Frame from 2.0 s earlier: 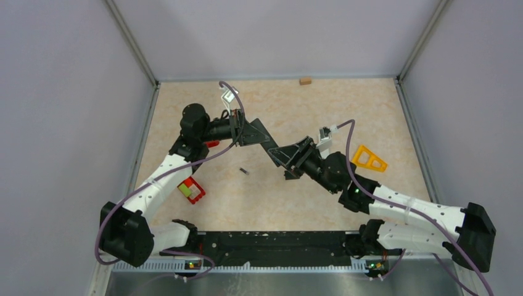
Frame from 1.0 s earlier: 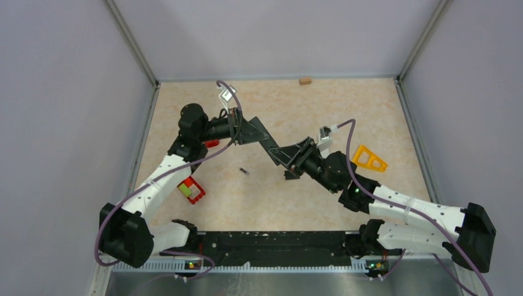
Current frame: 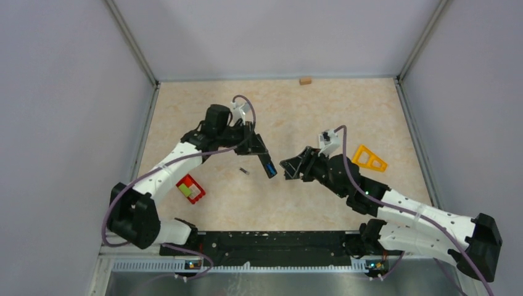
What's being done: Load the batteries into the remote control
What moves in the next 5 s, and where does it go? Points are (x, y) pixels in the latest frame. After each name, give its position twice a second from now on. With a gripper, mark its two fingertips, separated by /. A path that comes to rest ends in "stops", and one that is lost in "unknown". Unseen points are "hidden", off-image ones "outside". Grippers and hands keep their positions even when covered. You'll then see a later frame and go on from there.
black remote control: (265, 157) (269, 167) (267, 168) (233, 133) hidden hidden (244, 126) (256, 122) (261, 118) (262, 116) (262, 114)
blue battery: (271, 169) (271, 179) (279, 185) (275, 182) (274, 183) (279, 164) (285, 143) (276, 129) (269, 130) stops
robot's left gripper: (266, 152)/(268, 152) (270, 162)/(273, 162) (266, 163)/(269, 164) (232, 129)/(235, 128) (210, 117)/(213, 115) (207, 118)/(210, 116) (229, 123)/(232, 122) (259, 116)/(261, 116) (262, 114)/(263, 114) stops
robot's right gripper: (282, 161)/(292, 162) (297, 183)/(305, 183) (300, 191)/(311, 194) (279, 183)/(291, 187) (270, 177)/(276, 180) (273, 181)/(278, 183) (285, 168)/(285, 168) (282, 123)/(282, 123) (270, 131)/(270, 131) (269, 134)/(270, 132) (266, 135)/(272, 127)

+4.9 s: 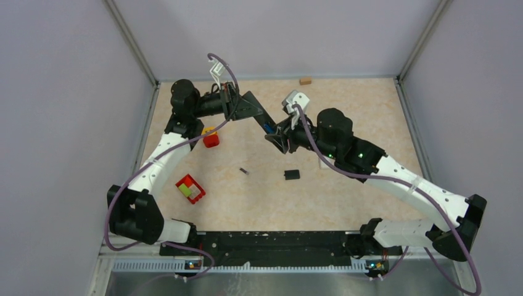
robot's right gripper: (266, 134)/(272, 127) (263, 127)/(282, 116) (272, 117)/(288, 126) (263, 116)/(273, 125) (262, 117)/(269, 124) (261, 120)/(266, 124) (261, 120)/(267, 125) (263, 116)/(271, 123) (268, 119)/(273, 122) (270, 119)/(275, 122) (278, 118)/(281, 121)

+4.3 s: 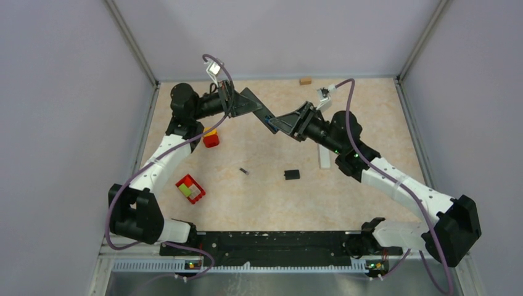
blue battery: (272, 124) (271, 122) (270, 120) (268, 119) (264, 122) (262, 125) (261, 127) stops
robot's right gripper: (270, 120)/(274, 122) (275, 118)/(279, 121) (279, 118)/(280, 120) (276, 121)/(277, 122) (270, 124)/(271, 125) (268, 127)/(269, 127) (266, 126)/(269, 126) (266, 127)/(273, 127) (267, 127)/(276, 128) (266, 122)/(277, 125) (258, 117)/(267, 123)

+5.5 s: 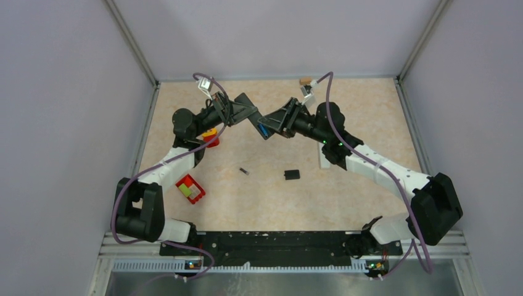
blue battery: (262, 129) (263, 130) (264, 131) (264, 132) (263, 133) (261, 133) (258, 133) (256, 133) (255, 132) (252, 132) (249, 132)
robot's right gripper: (258, 120)/(262, 124) (259, 122)/(261, 124) (259, 125)/(261, 126) (258, 129)/(265, 132) (264, 126)/(268, 128) (263, 127)/(265, 127) (258, 130)/(259, 130) (259, 129)/(265, 129) (257, 125)/(263, 129) (255, 124)/(258, 126) (250, 129)/(252, 129)

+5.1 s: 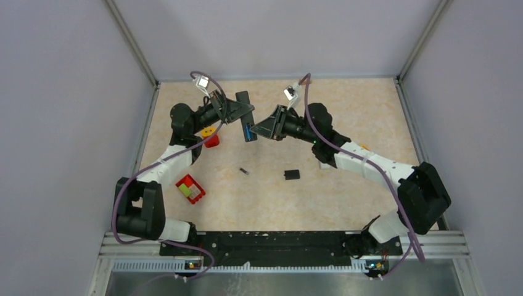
black remote control: (247, 116) (247, 115) (247, 114) (246, 114) (246, 114) (246, 115) (246, 119) (241, 120) (224, 117) (196, 123) (182, 126)
blue battery: (248, 132) (251, 130) (250, 129) (250, 129) (249, 130) (249, 131) (250, 134) (244, 136) (230, 131) (206, 136) (193, 137)
robot's left gripper: (254, 106)/(254, 106) (252, 104)/(252, 104) (252, 104)/(252, 103) (252, 104)/(252, 104) (251, 104)/(252, 103) (252, 104)/(252, 104) (252, 109)/(252, 108) (249, 111)/(249, 111) (230, 108)/(232, 107) (191, 117)/(193, 115) (176, 118)/(178, 116)
robot's right gripper: (250, 129)/(252, 129) (258, 124)/(267, 126) (250, 123)/(257, 129) (247, 122)/(253, 128) (246, 121)/(250, 125) (246, 125)/(247, 125) (247, 129)/(248, 129) (251, 132)/(260, 130) (259, 137)/(271, 132) (246, 175)/(255, 168) (241, 174)/(247, 169)

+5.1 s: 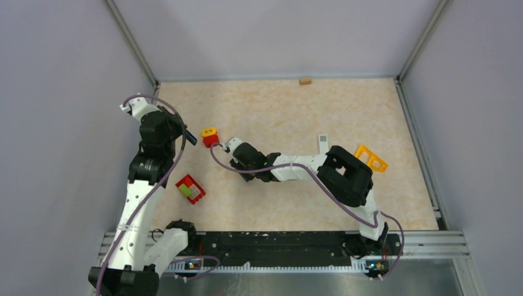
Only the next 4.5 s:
black remote control: (180, 126) (215, 125) (241, 129) (257, 136) (258, 135) (258, 134) (259, 133) (258, 129) stops
blue battery: (190, 137) (220, 138) (245, 143) (261, 149) (262, 147) (262, 145) (262, 142) (261, 137) stops
dark purple battery: hidden hidden (270, 145) hidden hidden hidden (266, 141) (264, 136) stops
robot's left gripper: (174, 118)/(177, 116) (208, 113)/(211, 112) (253, 122)/(254, 121) (262, 128)/(263, 127) (262, 126)/(263, 124) (262, 126)/(262, 124) (263, 125)/(263, 123) (263, 120)/(262, 117) stops
robot's right gripper: (242, 174)/(245, 170) (260, 168)/(260, 167) (270, 144)/(271, 144) (268, 143)/(268, 143) (267, 149)/(268, 149) (261, 148)/(271, 146) (270, 140)/(289, 143) (270, 130)/(280, 133) (266, 135)/(271, 136) (264, 134)/(273, 137)

